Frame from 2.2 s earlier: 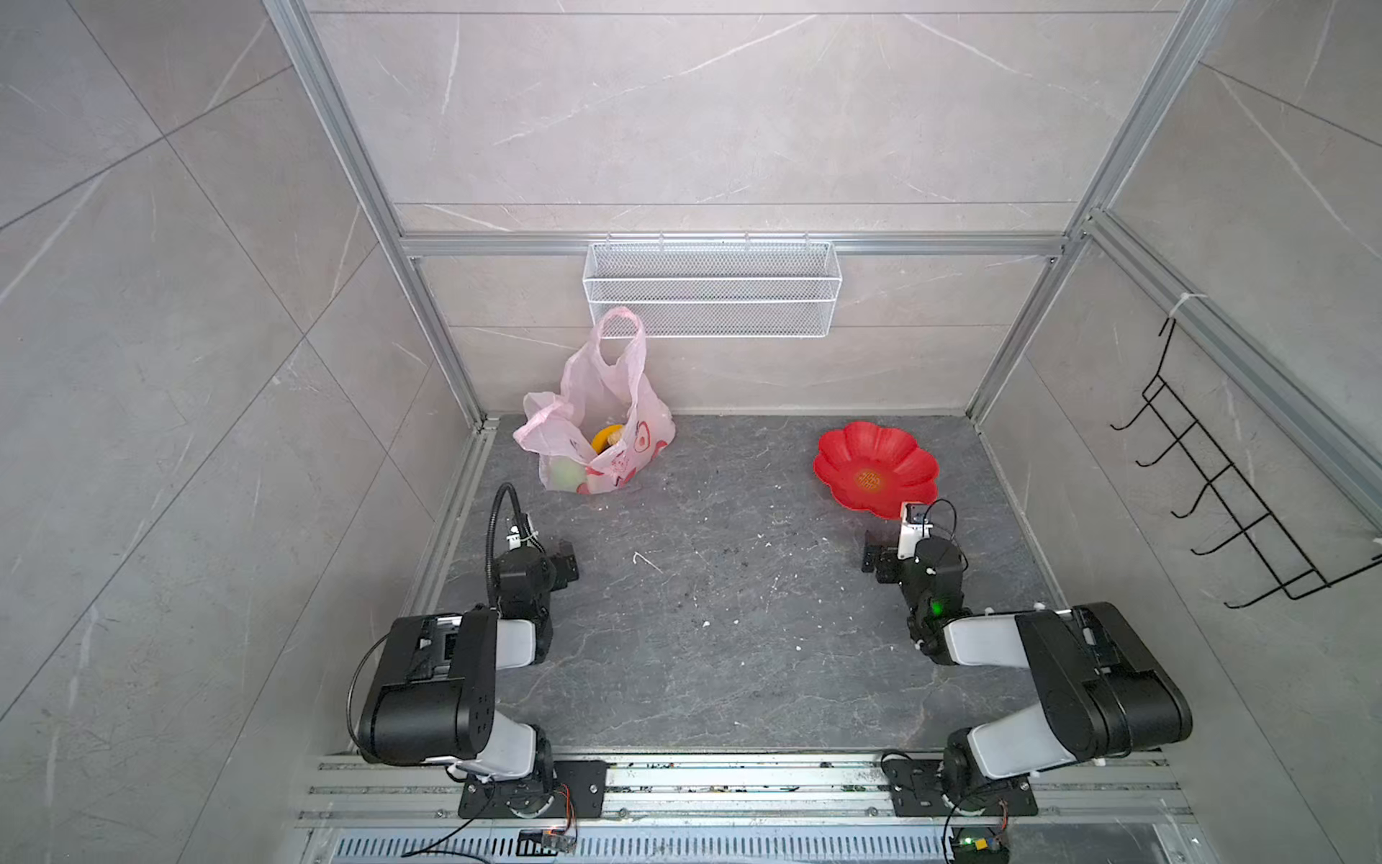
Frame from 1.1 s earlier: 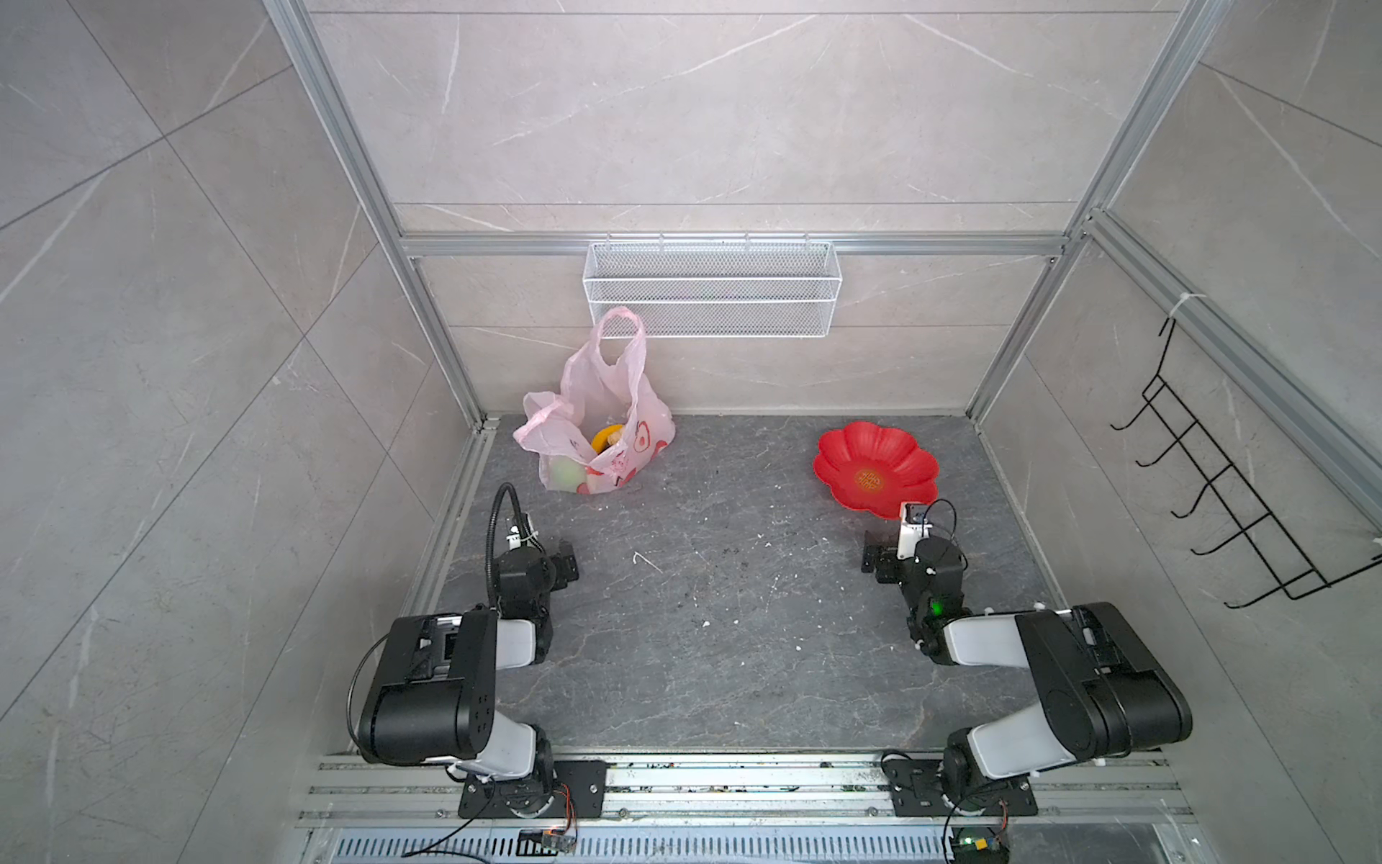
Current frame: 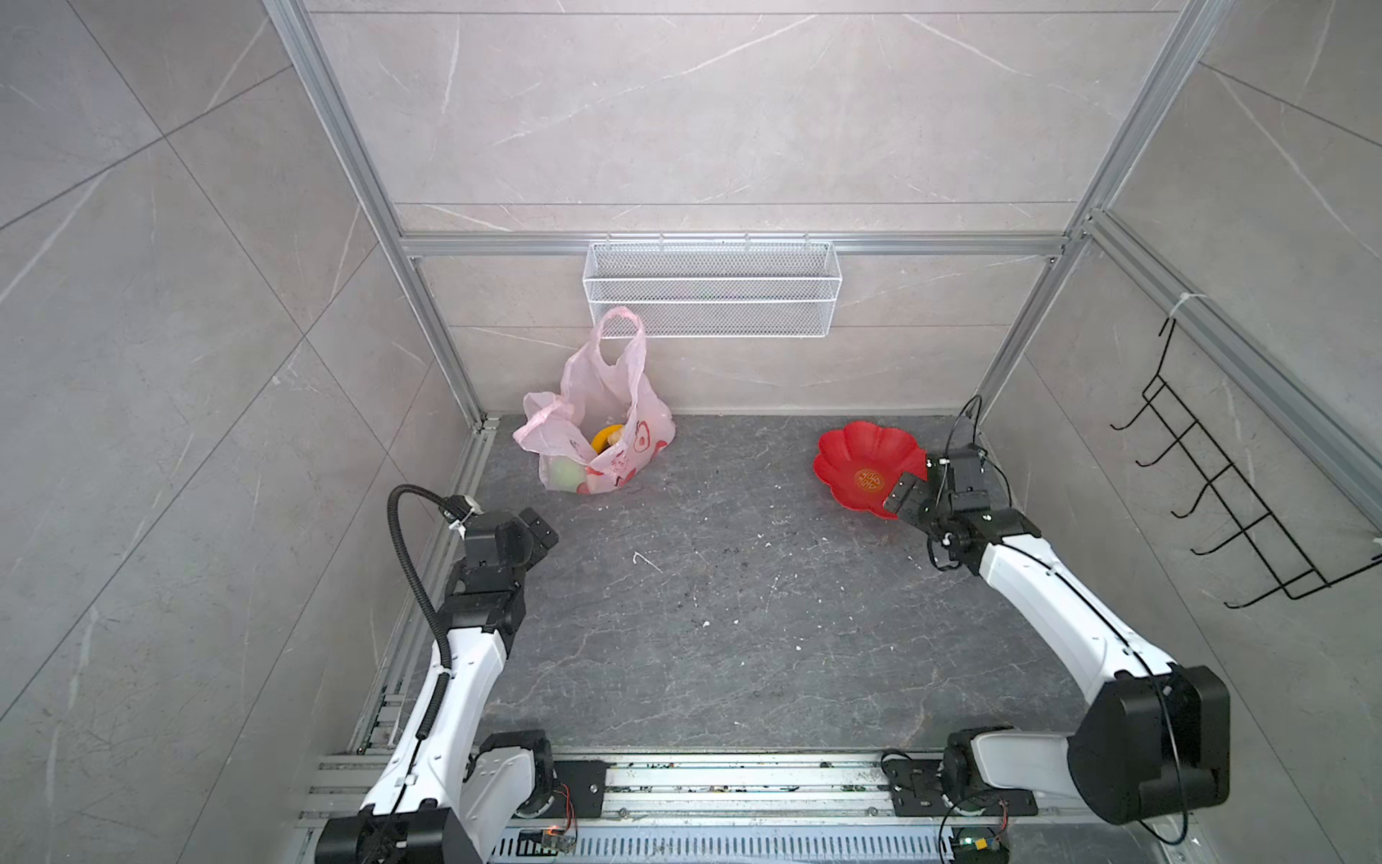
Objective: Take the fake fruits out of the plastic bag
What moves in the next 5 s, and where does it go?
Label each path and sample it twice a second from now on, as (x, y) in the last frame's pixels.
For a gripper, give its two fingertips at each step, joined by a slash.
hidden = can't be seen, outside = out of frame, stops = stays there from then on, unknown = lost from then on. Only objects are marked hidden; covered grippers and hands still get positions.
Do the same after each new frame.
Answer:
red flower-shaped bowl: (875, 469) (875, 469) (875, 469) (870, 468) (855, 488) (839, 540) (844, 585) stops
robot's left gripper: (488, 553)/(535, 516) (532, 558)/(584, 531) (541, 546)/(595, 522) (541, 541)/(596, 518) (538, 537)/(593, 514) (528, 546)/(585, 522) (528, 553)/(585, 529) (509, 503)/(569, 478) (517, 453)/(558, 428) (518, 437)/(562, 418) (550, 434)/(551, 434)
robot's right gripper: (898, 492)/(948, 519) (906, 509)/(938, 536) (893, 512)/(910, 530) (892, 514)/(898, 520) (895, 520)/(896, 521) (878, 597)/(879, 598) (890, 633)/(895, 638) (891, 621)/(914, 641) (918, 568)/(951, 584) (890, 526)/(921, 538) (838, 501)/(867, 507)

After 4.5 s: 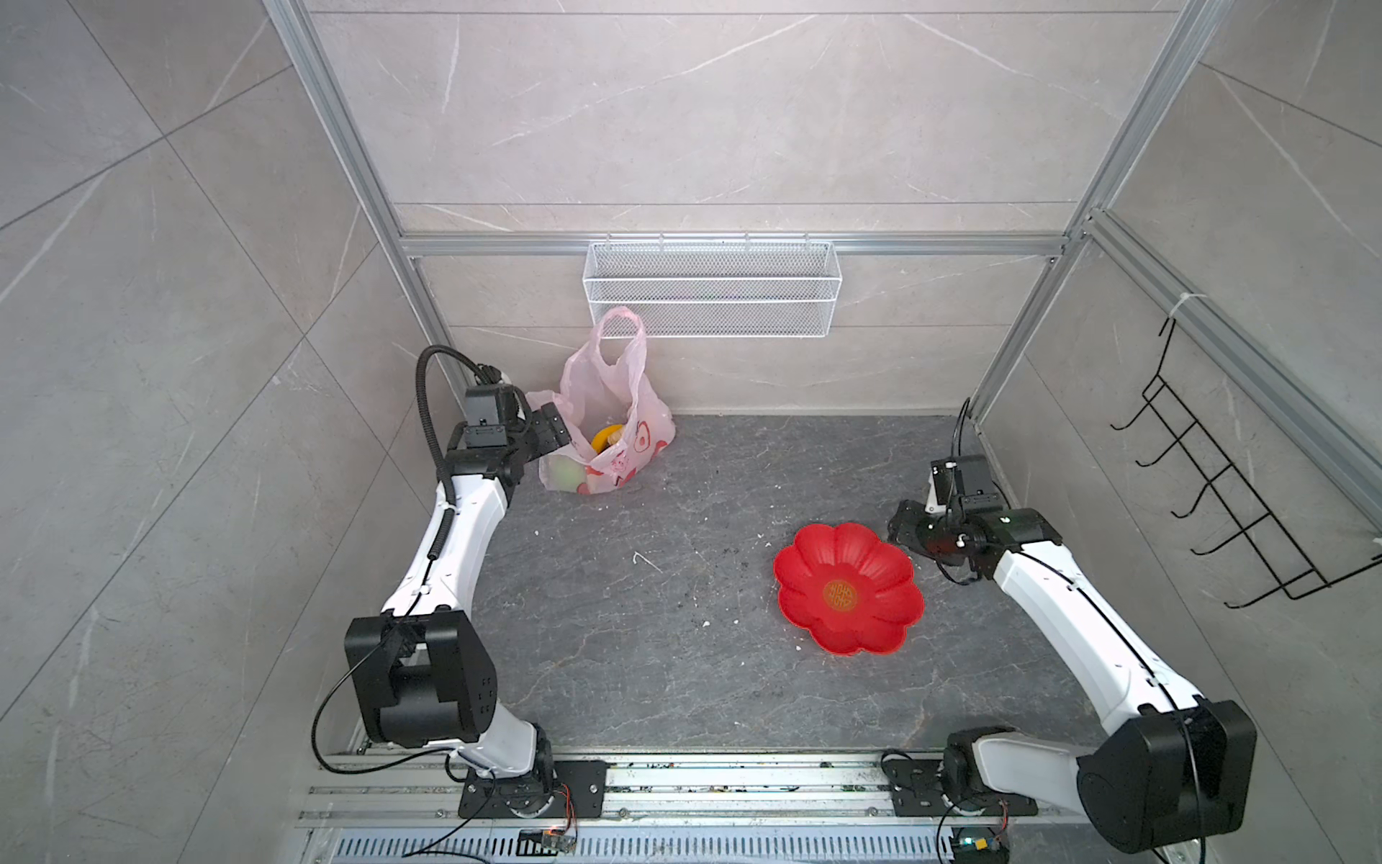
pink plastic bag: (598, 419) (609, 436) (619, 453) (626, 475) (624, 489) (622, 503) (627, 501) (633, 499) (637, 520) (642, 541) (643, 550)
red fake apple: hidden hidden hidden (622, 499) (622, 507) (622, 514) (622, 516) (622, 518) (625, 525) stops
round beige fake fruit: hidden hidden hidden (628, 473) (628, 481) (628, 488) (631, 490) (633, 492) (637, 499) stops
yellow fake banana: (607, 438) (604, 461) (600, 484) (598, 508) (600, 514) (602, 521) (602, 516) (602, 512) (605, 522) (607, 532) (611, 538)
pale oval fake fruit: hidden hidden hidden (648, 451) (648, 460) (648, 469) (652, 472) (656, 475) (654, 481) stops
robot's left gripper: (518, 437)/(562, 418) (550, 434)/(551, 434) (582, 497)/(583, 497) (583, 556)/(585, 555) (578, 582)/(579, 581) (567, 587)/(590, 576) (553, 567)/(603, 551) (548, 550)/(588, 542) (563, 556)/(569, 554) (575, 606)/(577, 605) (581, 633)/(582, 632)
robot's right gripper: (890, 526)/(921, 538) (838, 501)/(867, 507) (705, 482)/(739, 477) (674, 480)/(709, 481) (655, 478)/(687, 482) (688, 505)/(692, 506) (692, 512)/(695, 513) (691, 511)/(694, 511) (714, 543)/(717, 543) (728, 566)/(733, 566) (734, 570)/(749, 570)

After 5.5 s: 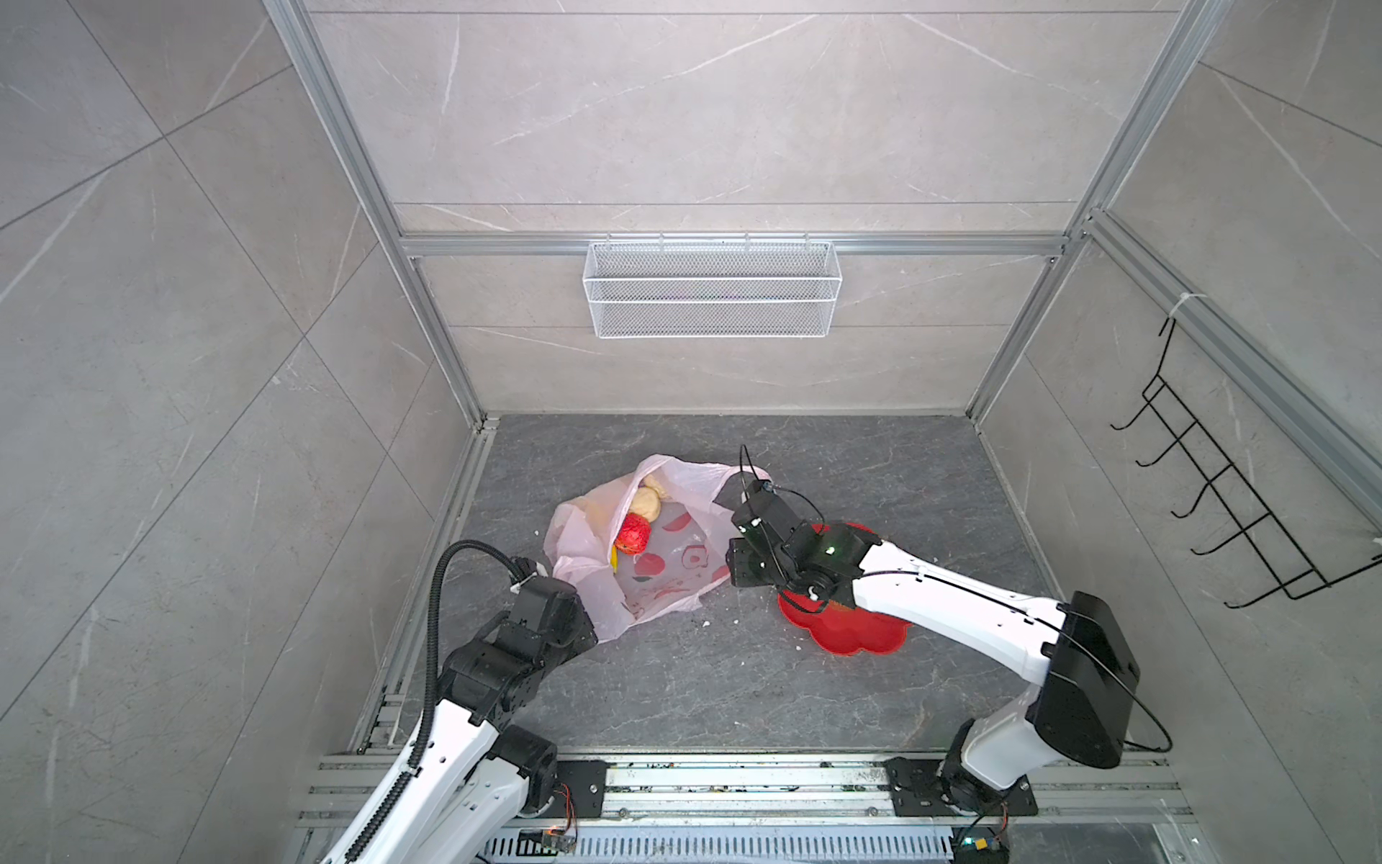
red fake apple: (630, 534) (630, 534) (630, 534) hidden hidden hidden hidden hidden hidden (758, 530) (837, 554)
robot's left gripper: (575, 623)/(576, 623) (566, 618)/(568, 618) (558, 622)/(560, 621) (558, 627)/(560, 627) (560, 626)/(561, 625) (560, 627)/(562, 626) (561, 628)/(562, 627) (564, 616)/(565, 615) (575, 592)/(577, 591) (579, 582)/(580, 581) (582, 573)/(583, 573)
robot's right gripper: (727, 559)/(752, 557) (646, 543)/(670, 537) (633, 552)/(664, 549) (608, 528)/(643, 533) (609, 521)/(647, 528) (612, 529)/(650, 537) (619, 530)/(650, 537) (622, 542)/(653, 542) (637, 551)/(670, 546) (747, 534)/(783, 530) (840, 557)/(877, 561)

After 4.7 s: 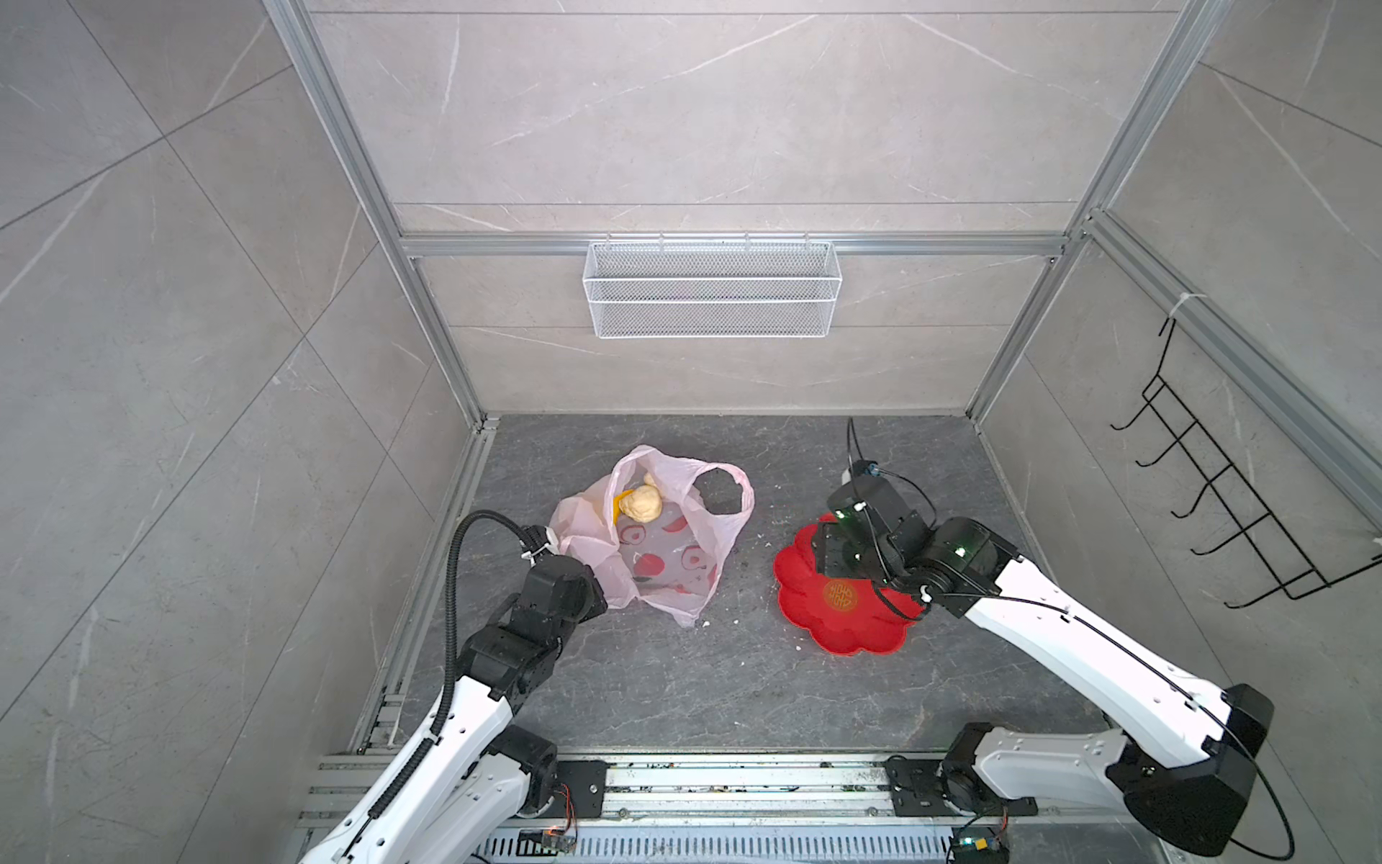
red fake apple: (831, 536) (842, 570) hidden hidden hidden hidden hidden hidden hidden hidden (872, 590)
robot's left gripper: (581, 578)/(583, 577) (582, 574)/(583, 573) (578, 573)/(580, 572) (576, 574)/(577, 574) (574, 574)/(575, 573) (571, 578)/(573, 577) (565, 588)/(566, 587) (544, 618)/(546, 617) (543, 625)/(544, 624) (550, 612)/(552, 611) (555, 608)/(556, 607)
robot's right gripper: (815, 542)/(852, 543) (836, 575)/(871, 579) (824, 588)/(856, 592) (819, 589)/(851, 593) (816, 590)/(856, 595) (816, 573)/(858, 577) (704, 533)/(746, 523) (614, 560)/(650, 549) (619, 548)/(655, 540) (612, 513)/(656, 510) (621, 503)/(666, 505)

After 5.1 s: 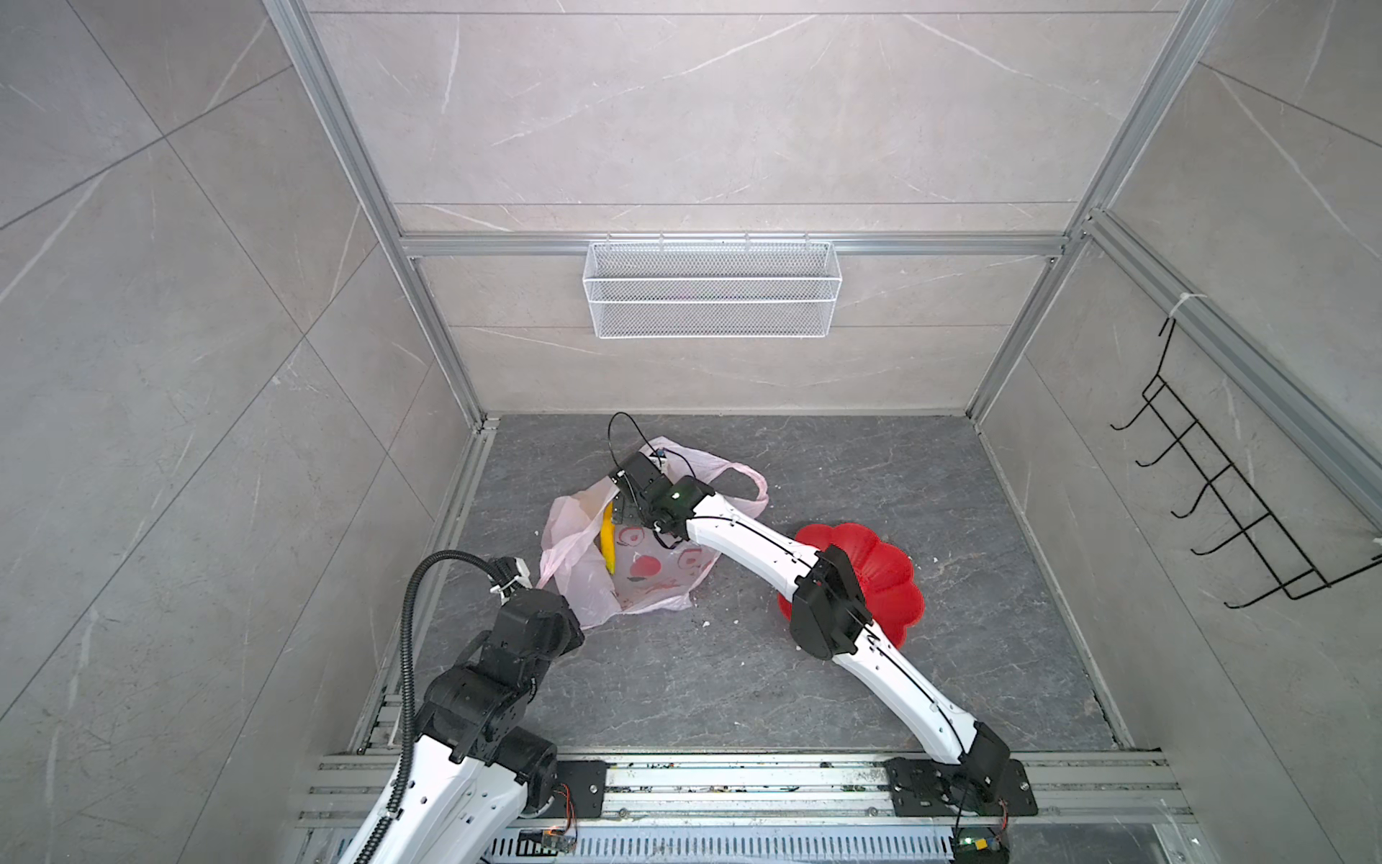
round beige fake fruit: hidden hidden hidden hidden hidden hidden (652, 546) (691, 540) (798, 566) (816, 590) (816, 593)
robot's right gripper: (622, 503)/(668, 506) (618, 500)/(661, 506) (618, 501)/(660, 510) (621, 495)/(657, 505) (620, 497)/(649, 504) (620, 525)/(649, 527) (646, 541)/(676, 539) (687, 531)/(719, 529) (799, 557)/(832, 560) (809, 586)/(841, 589) (806, 589)/(837, 590)

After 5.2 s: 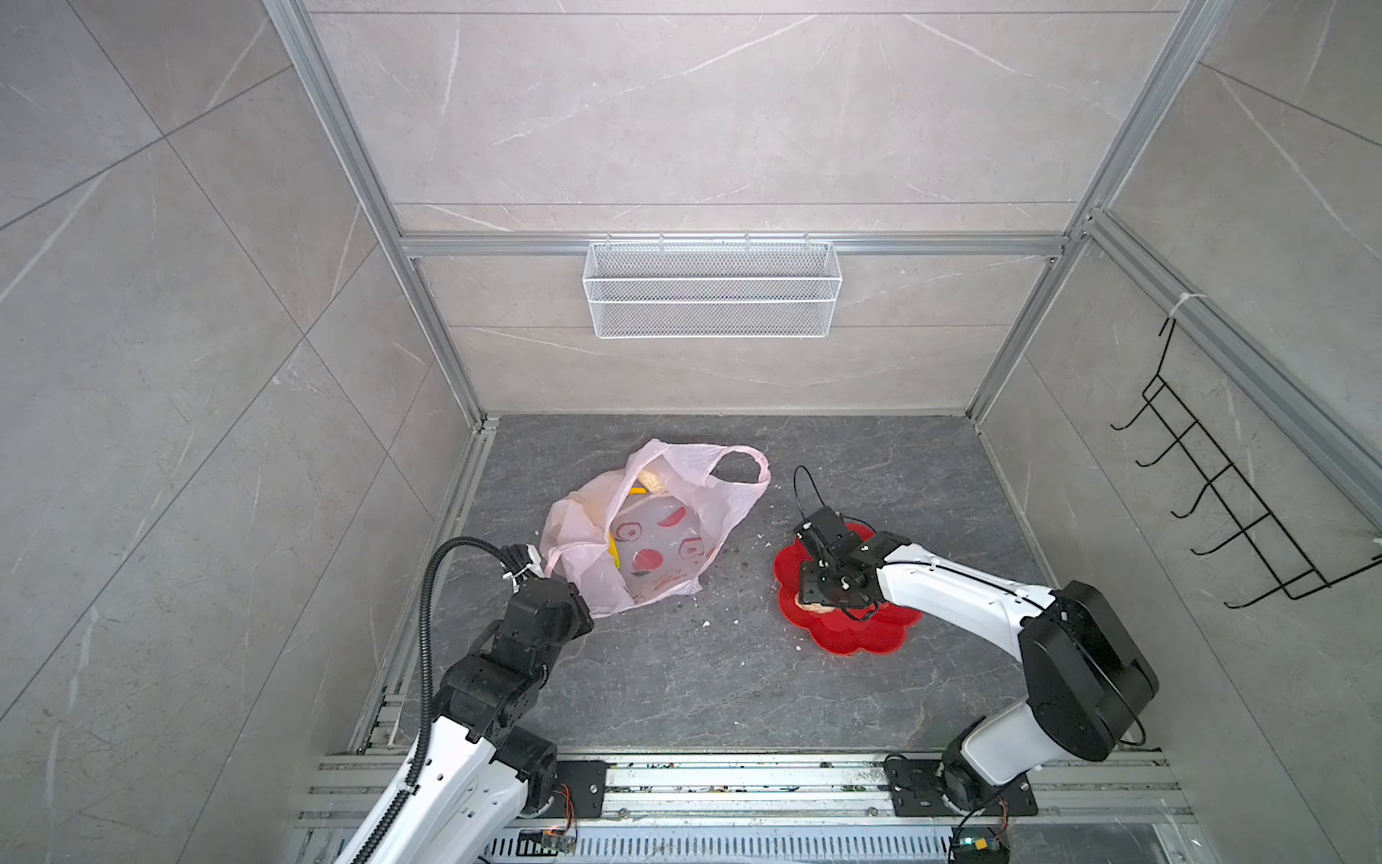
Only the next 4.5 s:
pink plastic bag: (643, 523) (642, 521) (641, 521) (641, 521) (634, 515) (630, 502) (630, 492) (639, 518) (615, 508) (596, 488)
robot's left gripper: (566, 593)/(567, 592) (563, 595)/(564, 595) (560, 591)/(561, 590) (559, 591)/(560, 590) (558, 586)/(559, 585) (563, 554)/(564, 554) (576, 484)/(578, 483) (585, 439)/(586, 438) (553, 436)/(554, 436) (573, 352)/(575, 352)
robot's right gripper: (805, 589)/(838, 591) (801, 588)/(843, 590) (802, 562)/(847, 564) (769, 536)/(814, 536) (692, 491)/(731, 497) (689, 472)/(698, 473) (648, 457)/(652, 455) (628, 434)/(632, 432) (628, 442)/(631, 441) (661, 487)/(665, 486)

